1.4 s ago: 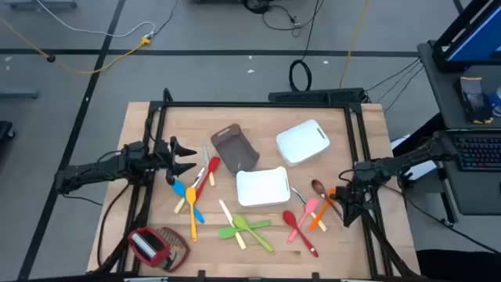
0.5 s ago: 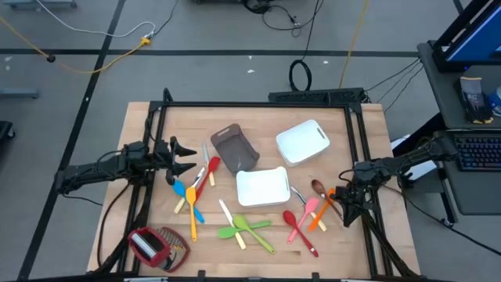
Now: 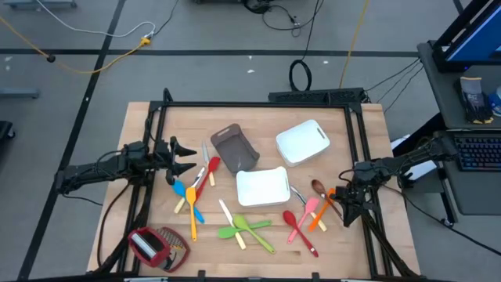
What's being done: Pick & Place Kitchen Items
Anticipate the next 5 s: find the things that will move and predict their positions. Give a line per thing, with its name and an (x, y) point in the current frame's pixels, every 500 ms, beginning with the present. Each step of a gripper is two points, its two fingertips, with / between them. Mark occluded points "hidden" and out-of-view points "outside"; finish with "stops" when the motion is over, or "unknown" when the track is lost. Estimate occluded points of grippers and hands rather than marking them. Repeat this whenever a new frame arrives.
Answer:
robot's right gripper: (346, 227)/(346, 227) (329, 217)/(329, 217) (316, 170)/(316, 170) (328, 155)/(328, 155) (313, 159)/(313, 159) (303, 170)/(303, 170) stops

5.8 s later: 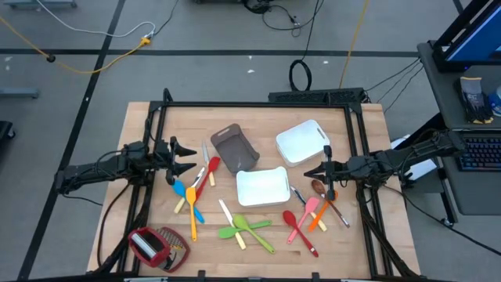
robot's right gripper: (304, 175)/(304, 175) (304, 175)/(304, 175) (313, 194)/(313, 193) (311, 195)/(311, 195) (303, 174)/(303, 174) (303, 173)/(303, 173) (302, 173)/(302, 172) (304, 192)/(304, 192) (332, 208)/(332, 208) (341, 208)/(343, 204) (335, 210)/(342, 205)

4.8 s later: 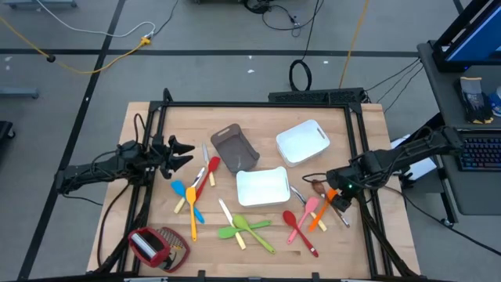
brown wooden spoon: (330, 203) (330, 203) (330, 203) (330, 203) (330, 202) (330, 200) (328, 177) (324, 145) (314, 125) (311, 123) (309, 128)
robot's left gripper: (195, 147)/(194, 157) (195, 147)/(194, 157) (195, 147)/(194, 157) (195, 147)/(194, 157) (195, 147)/(194, 157) (194, 146)/(192, 155) (193, 143)/(192, 152) (191, 135)/(191, 142) stops
robot's right gripper: (339, 209)/(345, 203) (333, 211)/(339, 206) (336, 217)/(342, 212) (336, 218)/(342, 213) (337, 217)/(340, 214) (340, 217)/(341, 216) (331, 185)/(332, 183) (339, 137)/(340, 135) (325, 113)/(324, 111) (323, 115)/(322, 113) (318, 119)/(316, 118)

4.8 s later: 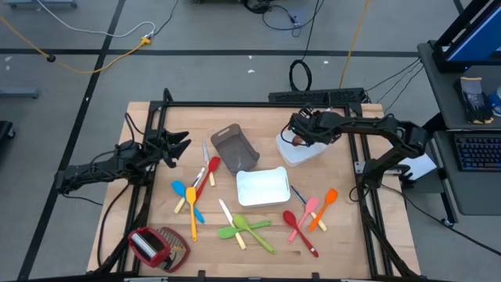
brown wooden spoon: (311, 126) (305, 130) (300, 136) stops
robot's right gripper: (321, 116)/(320, 114) (312, 122)/(309, 120) (314, 116)/(312, 114) (328, 140)/(327, 139) (330, 182)/(330, 182) (330, 190)/(335, 188) (319, 201)/(330, 202) (321, 206)/(332, 208) (319, 207)/(328, 210) (323, 208)/(328, 209) (326, 207)/(327, 207)

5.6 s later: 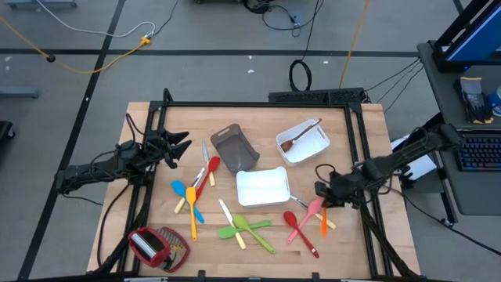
orange silicone spoon: (324, 210) (308, 197) (285, 177) (283, 177) (280, 175) (278, 175) (276, 178) (272, 181) (269, 183) (266, 184) (265, 185)
robot's right gripper: (322, 208)/(323, 208) (302, 191)/(303, 191) (280, 178)/(280, 177) (279, 178)/(279, 177) (277, 178)/(277, 176) (277, 178)/(277, 177) (275, 179)/(275, 178) (272, 183)/(271, 181) (267, 185)/(267, 182) (270, 185)/(270, 183) (274, 185)/(274, 183)

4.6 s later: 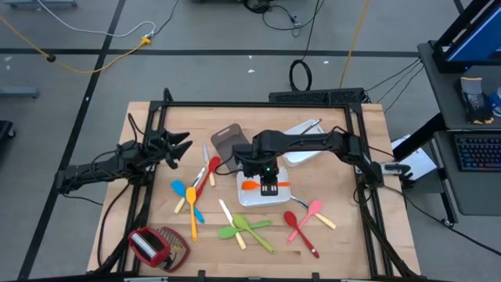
robot's right gripper: (270, 186)/(270, 183) (276, 187)/(277, 185) (292, 198)/(292, 197) (302, 223)/(302, 223) (316, 234)/(316, 232) (313, 237)/(318, 233) (306, 243)/(309, 238) (299, 239)/(304, 236) (305, 237)/(310, 233) stops

